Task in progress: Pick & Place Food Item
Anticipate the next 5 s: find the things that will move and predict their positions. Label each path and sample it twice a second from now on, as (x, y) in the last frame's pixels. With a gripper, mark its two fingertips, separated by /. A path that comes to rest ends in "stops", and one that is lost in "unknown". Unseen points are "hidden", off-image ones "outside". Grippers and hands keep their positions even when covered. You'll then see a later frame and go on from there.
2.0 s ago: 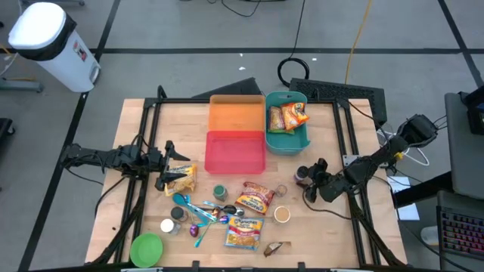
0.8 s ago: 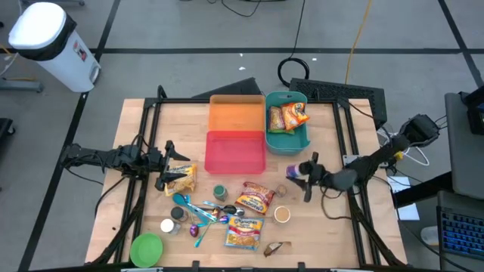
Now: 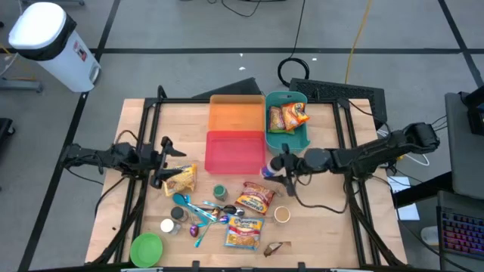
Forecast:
purple spice bottle with black cap: (271, 168) (265, 156) (265, 156) (265, 158) (266, 158) (266, 160) (266, 160) (265, 160) (265, 159) (260, 148) (239, 125)
robot's left gripper: (186, 156)/(182, 171) (181, 134)/(180, 148) (229, 132)/(234, 149) (268, 149)/(269, 168) (270, 149)/(271, 166) (260, 139)/(263, 156) (269, 150)/(269, 170) (272, 149)/(273, 168) (273, 154)/(274, 167) (268, 144)/(269, 156) (240, 113)/(245, 124)
robot's right gripper: (264, 176)/(263, 167) (259, 164)/(259, 156) (258, 165)/(258, 156) (259, 168)/(259, 159) (259, 168)/(259, 160) (259, 170)/(259, 161) (259, 170)/(259, 161) (259, 170)/(259, 162) (260, 171)/(260, 162) (260, 172)/(260, 159) (268, 169)/(268, 155)

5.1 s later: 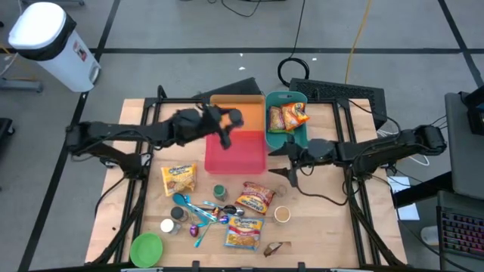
purple spice bottle with black cap: (234, 119) (220, 98) (218, 101) stops
robot's left gripper: (235, 107)/(241, 117) (219, 89)/(225, 94) (218, 94)/(226, 98) (212, 95)/(221, 99) (215, 97)/(224, 102) (212, 93)/(225, 100) (214, 89)/(226, 98) (224, 100)/(233, 113) (226, 105)/(235, 118) (229, 111)/(237, 124) (231, 115)/(238, 130)
robot's right gripper: (268, 169)/(268, 155) (268, 165)/(269, 151) (268, 165)/(269, 151) (268, 165)/(269, 151) (268, 165)/(269, 151) (268, 165)/(269, 152) (268, 166)/(269, 153) (262, 189)/(262, 175) (265, 198)/(265, 187) (262, 194)/(261, 184) (285, 188)/(285, 179)

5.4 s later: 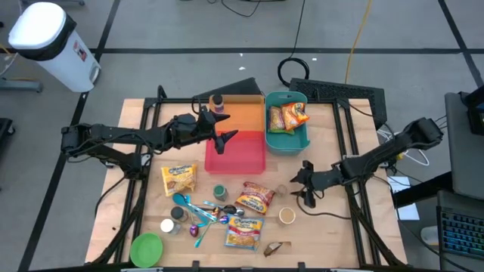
small clear spice jar: (281, 190) (281, 190) (281, 189) (281, 178) (271, 171) (258, 170) (252, 163) stops
robot's left gripper: (230, 116)/(238, 130) (230, 116)/(238, 130) (230, 116)/(238, 130) (236, 121)/(241, 135) (248, 137)/(251, 154) (251, 148)/(253, 167) (252, 150)/(257, 165) (252, 150)/(253, 169) (253, 152)/(253, 170) stops
robot's right gripper: (290, 193)/(290, 182) (283, 197)/(282, 185) (278, 194)/(278, 185) (277, 185)/(278, 177) (268, 177)/(269, 168) (252, 172)/(253, 163) (247, 165)/(249, 156) stops

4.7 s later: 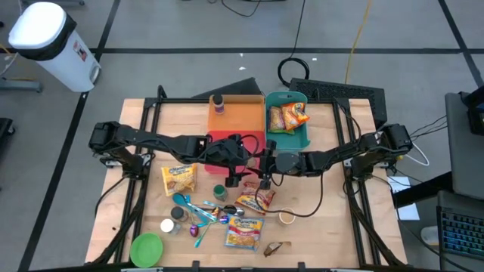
small clear spice jar: (252, 162) (252, 162) (252, 162) (252, 162) (247, 150) (246, 120) (250, 108) (253, 108) stops
robot's left gripper: (252, 154)/(251, 173) (253, 154)/(252, 172) (253, 153)/(252, 171) (255, 156)/(254, 167) (251, 144)/(252, 154) (249, 111)/(252, 119) (255, 104)/(259, 110) (253, 104)/(258, 109) (251, 102)/(257, 108) (252, 103)/(258, 109) (244, 106)/(249, 115)
robot's right gripper: (247, 166)/(249, 157) (247, 166)/(249, 157) (247, 166)/(249, 157) (247, 166)/(249, 157) (249, 170)/(252, 158) (258, 171)/(260, 158) (262, 170)/(265, 157) (263, 170)/(265, 157) (262, 170)/(265, 157) (262, 170)/(265, 157) (268, 176)/(269, 163)

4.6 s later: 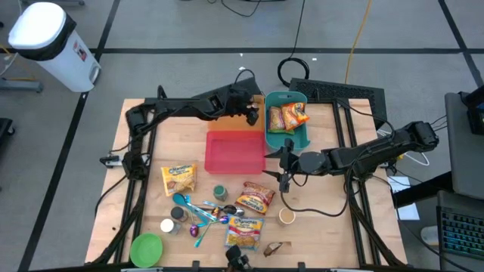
tan canister with white rim: (286, 217) (286, 217) (286, 217) (286, 217) (286, 217) (285, 217) (284, 216) (286, 198) (262, 168) (255, 162) (253, 161)
robot's left gripper: (253, 102)/(258, 109) (241, 109)/(245, 118) (211, 114)/(215, 123) (205, 112)/(209, 120) (205, 112)/(209, 120) (205, 112)/(209, 120) (207, 113)/(211, 121) (212, 117)/(215, 124) (239, 134)/(242, 153) (253, 148)/(253, 168) (257, 147)/(257, 168)
robot's right gripper: (263, 170)/(265, 157) (269, 177)/(270, 163) (285, 191)/(283, 177) (307, 221)/(303, 204) (297, 222)/(294, 206) (288, 229)/(285, 213) (282, 225)/(279, 212) (281, 209)/(281, 195) (260, 177)/(263, 163) (254, 170)/(258, 158) (254, 172)/(257, 160)

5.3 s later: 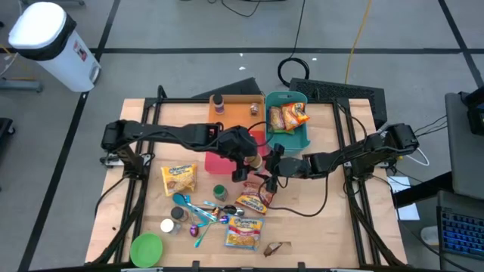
tan canister with white rim: (253, 161) (247, 150) (228, 108) (234, 101) stops
robot's left gripper: (257, 153)/(257, 168) (249, 139)/(250, 154) (226, 98)/(232, 111) (231, 91)/(238, 99) (233, 93)/(241, 99) (231, 91)/(243, 100) (223, 79)/(234, 90) (220, 105)/(226, 122) (198, 112)/(203, 128) stops
robot's right gripper: (254, 173)/(257, 160) (254, 174)/(258, 156) (261, 180)/(262, 159) (262, 182)/(262, 161) (262, 182)/(262, 161) (262, 182)/(262, 161) (263, 182)/(263, 162) (262, 183)/(264, 165) (264, 191)/(263, 171) (263, 184)/(264, 166) (263, 188)/(263, 168)

